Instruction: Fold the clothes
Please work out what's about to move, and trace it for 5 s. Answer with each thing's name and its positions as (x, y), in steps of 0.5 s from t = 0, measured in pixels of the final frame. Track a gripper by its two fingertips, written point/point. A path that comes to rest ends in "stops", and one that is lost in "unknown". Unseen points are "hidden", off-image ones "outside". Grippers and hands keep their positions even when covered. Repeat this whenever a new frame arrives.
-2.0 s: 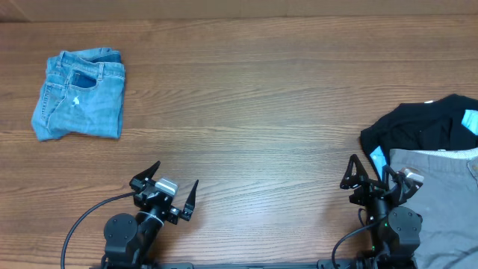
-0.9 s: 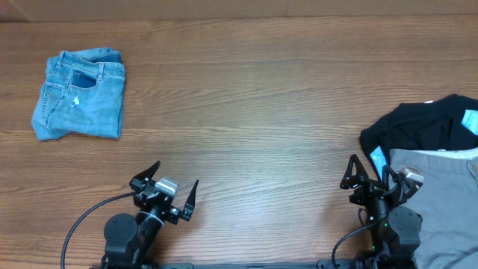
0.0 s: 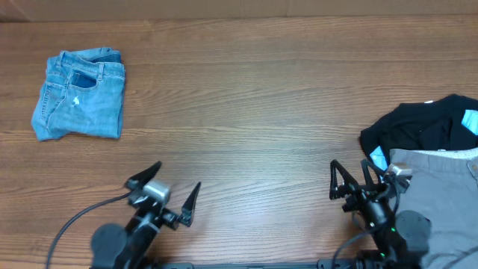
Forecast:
grey shorts: (447, 212) (447, 212) (447, 212) (447, 212) (446, 212) (445, 207) (424, 180) (390, 163) (357, 159) (326, 157) (326, 157)
robot's left gripper: (162, 164)/(199, 183) (139, 161)/(182, 173) (151, 142)/(191, 150) (157, 141)/(195, 148) (158, 141)/(196, 147) (158, 137)/(196, 144) (158, 137)/(196, 144) (158, 137)/(196, 144) (122, 130)/(168, 132) (176, 126)/(188, 127) (225, 137)/(225, 137)
robot's right gripper: (332, 162)/(362, 161) (342, 136)/(377, 147) (361, 115)/(391, 139) (396, 137)/(418, 166) (396, 139)/(412, 162) (409, 155)/(409, 155) (375, 89)/(376, 89) (338, 59)/(338, 59) (212, 95)/(237, 94) (330, 45)/(360, 57) (339, 76)/(370, 88)

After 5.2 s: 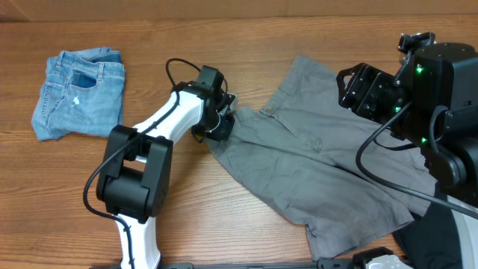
grey shorts: (326, 157) (245, 153) (238, 152) (238, 152) (226, 149) (202, 143) (207, 144) (231, 145) stops
robot's left gripper: (223, 136)/(223, 136) (142, 146)/(142, 146) (136, 115)/(144, 114) (206, 97)/(206, 97) (167, 90)/(167, 90) (135, 68)/(149, 68) (113, 90)/(138, 91) (113, 107)/(142, 108) (121, 135)/(140, 135) (130, 166)/(156, 162) (137, 184)/(166, 177)
robot's right gripper: (339, 77)/(370, 90) (331, 86)/(363, 99) (309, 96)/(334, 105) (325, 101)/(353, 111) (326, 103)/(354, 112) (305, 104)/(328, 112) (295, 123)/(304, 125) (339, 114)/(350, 119) (328, 107)/(347, 115) (322, 153)/(342, 163) (320, 163)/(329, 170)

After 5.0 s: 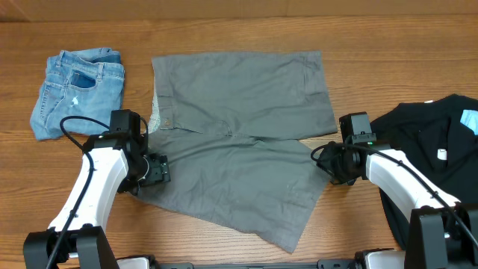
grey shorts: (231, 145) (238, 143) stops
robot's left gripper: (137, 184)/(166, 177) (130, 191)/(155, 183) (131, 198)/(150, 190) (121, 204)/(143, 188) (124, 203)/(133, 189) (132, 188)/(139, 177) (142, 192)/(144, 189) (131, 186)/(134, 182) stops
robot's right gripper: (320, 163)/(329, 170) (337, 150)/(343, 154) (332, 155)/(350, 166) (329, 143)/(349, 154) (324, 145)/(344, 156) (324, 146)/(344, 156) (325, 151)/(345, 164) (323, 195)/(338, 210) (313, 221)/(324, 234) (309, 229)/(320, 242) (304, 210)/(318, 223)

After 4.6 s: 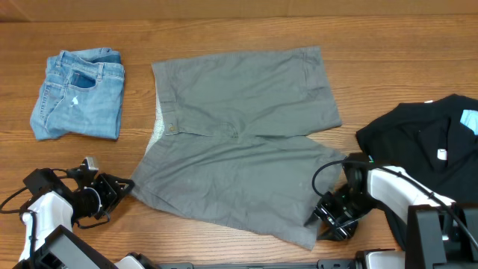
grey shorts: (238, 143) (238, 143) (238, 143) (238, 143) (238, 143) (238, 137) (230, 128) (234, 124) (229, 119) (230, 115) (232, 112)
robot's left gripper: (130, 187)/(133, 183) (129, 188)/(134, 182) (129, 188)/(134, 182) (129, 188)/(134, 182) (129, 189)/(134, 182) (128, 185)/(130, 182) (110, 168)/(110, 168) (110, 174)/(110, 174) (104, 140)/(104, 140) (126, 100)/(126, 100) (110, 117)/(136, 107)
robot's right gripper: (305, 226)/(317, 238) (308, 196)/(323, 209) (314, 221)/(327, 237) (309, 233)/(320, 247) (303, 237)/(309, 245) (315, 208)/(315, 208) (336, 161)/(336, 161) (356, 124)/(356, 124) (318, 61)/(319, 62) (312, 39)/(312, 39) (302, 44)/(330, 62)

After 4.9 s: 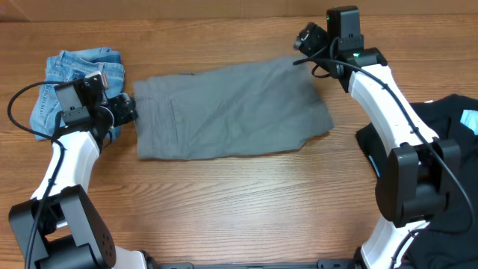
grey shorts: (232, 112) (232, 112) (232, 112) (230, 113) (228, 117) (228, 122) (228, 129) (233, 130) (239, 131) (242, 132) (243, 132)
robot's left gripper: (110, 110)/(134, 101) (122, 132)/(139, 124) (154, 129)/(159, 126) (153, 130)/(153, 130) (154, 131)/(154, 131) (150, 160)/(152, 158) (113, 152)/(118, 148) (136, 142)/(136, 142) (138, 109)/(141, 107) (142, 100)/(158, 93) (155, 117)/(168, 111)
robot's right gripper: (300, 37)/(324, 53) (344, 91)/(366, 109) (344, 102)/(363, 116) (337, 98)/(357, 109) (312, 123)/(317, 125) (324, 126)/(325, 126) (331, 119)/(343, 125) (301, 103)/(315, 107) (309, 147)/(312, 150) (309, 137)/(325, 147) (322, 123)/(340, 134)

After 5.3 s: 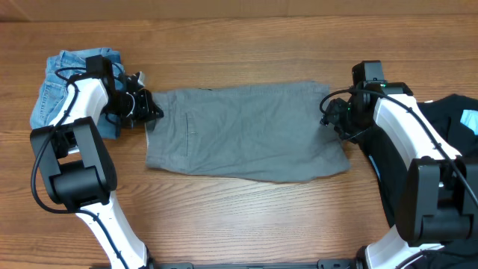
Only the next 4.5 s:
grey shorts: (243, 132) (244, 136) (239, 140) (243, 141) (250, 142) (261, 145) (266, 147) (262, 148) stops
robot's left gripper: (162, 114)/(163, 114) (153, 125)/(154, 125) (133, 150)/(148, 144) (140, 120)/(146, 118) (170, 151)/(176, 151) (179, 124)/(184, 125) (220, 169)/(222, 170) (170, 170)/(171, 170) (201, 118)/(202, 118) (228, 149)/(229, 149)
robot's right gripper: (322, 123)/(340, 134) (322, 124)/(340, 135) (320, 118)/(341, 130) (323, 147)/(344, 159) (352, 168)/(355, 171) (349, 128)/(360, 138) (292, 167)/(299, 170) (335, 174)/(339, 178) (295, 130)/(300, 133) (268, 135)/(274, 138)

